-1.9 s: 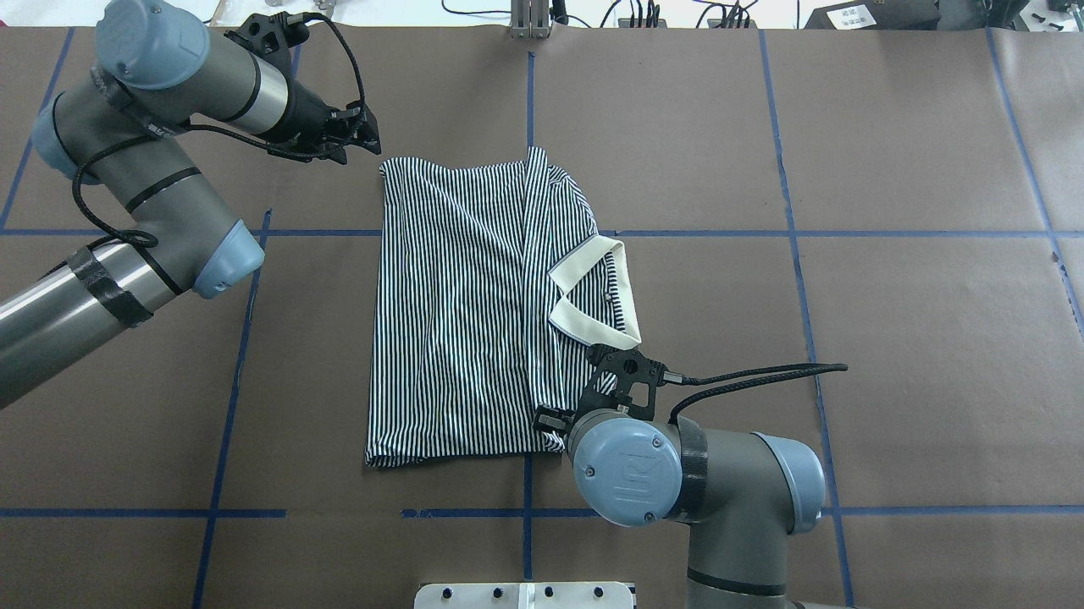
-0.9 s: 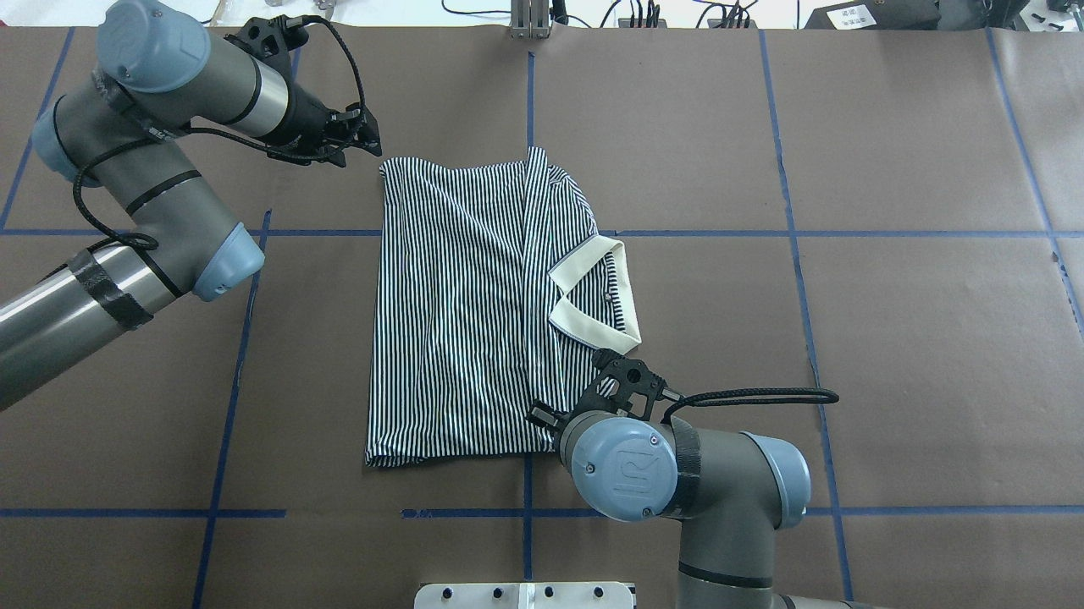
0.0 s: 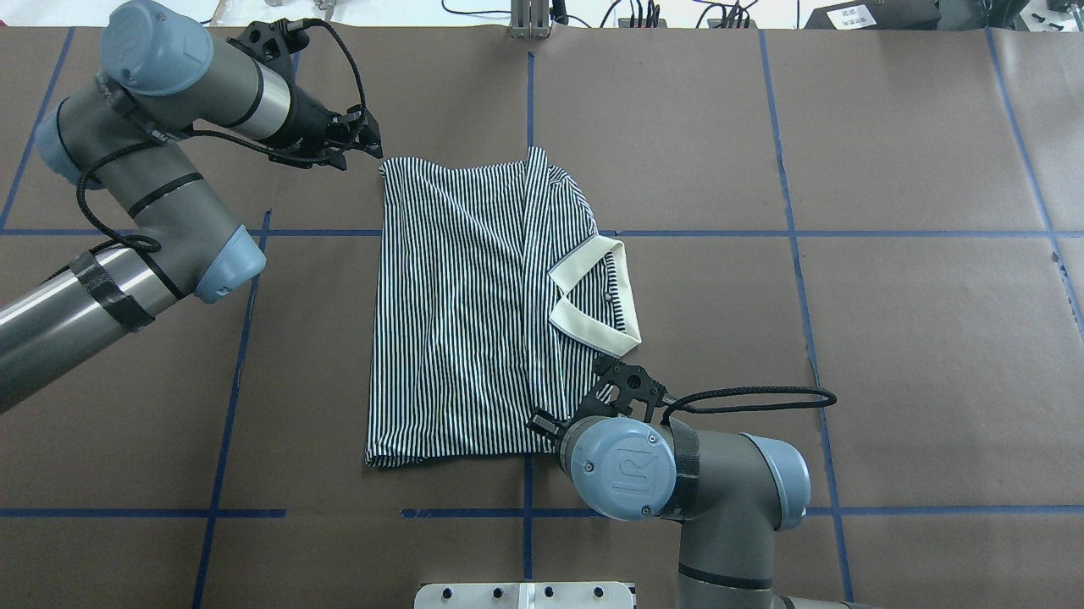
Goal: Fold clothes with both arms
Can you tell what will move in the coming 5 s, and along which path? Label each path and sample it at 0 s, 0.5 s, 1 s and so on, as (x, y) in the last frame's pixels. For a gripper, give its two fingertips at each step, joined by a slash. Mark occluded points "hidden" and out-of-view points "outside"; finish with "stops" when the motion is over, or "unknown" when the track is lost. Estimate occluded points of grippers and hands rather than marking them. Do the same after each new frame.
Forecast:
striped shirt with white collar: (491, 311) (491, 311) (491, 311) (491, 311) (491, 311) (491, 311) (498, 325) (517, 367) (521, 344) (521, 318) (518, 309)
robot's left gripper: (347, 163)/(380, 153) (348, 166)/(381, 155) (365, 225)/(397, 210) (350, 368)/(384, 349) (353, 446)/(384, 427) (362, 458)/(388, 442) (387, 449)/(388, 448) (411, 498)/(412, 497) (415, 444)/(417, 443) (411, 330)/(413, 329) (407, 234)/(409, 233)
robot's right gripper: (554, 430)/(592, 451) (569, 439)/(571, 440) (565, 436)/(567, 437) (566, 434)/(568, 435) (566, 431)/(568, 432) (567, 430)/(569, 431) (575, 432)/(577, 433) (606, 488)/(608, 490) (607, 405)/(609, 406) (581, 293)/(583, 294) (565, 223)/(568, 226)

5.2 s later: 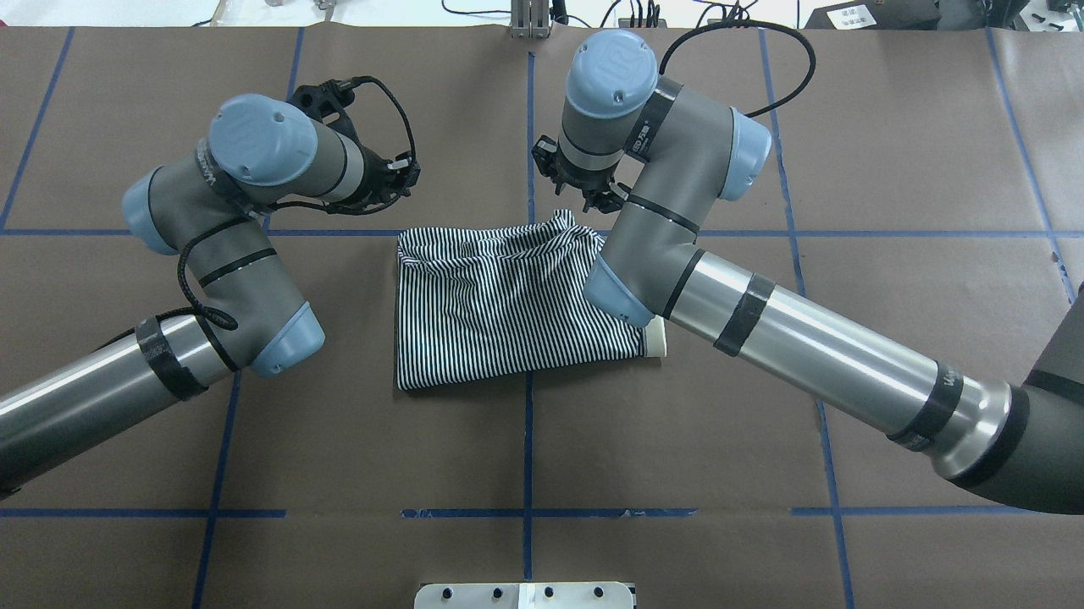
robot's left gripper: (395, 199)/(405, 195) (354, 187)/(391, 170) (235, 196)/(276, 193) (31, 174)/(69, 190) outside outside outside outside outside outside outside
robot's right gripper: (563, 195)/(584, 208) (601, 160)/(653, 192) (765, 155)/(825, 171) (953, 172)/(1013, 168) (1067, 218)/outside outside outside outside outside outside outside

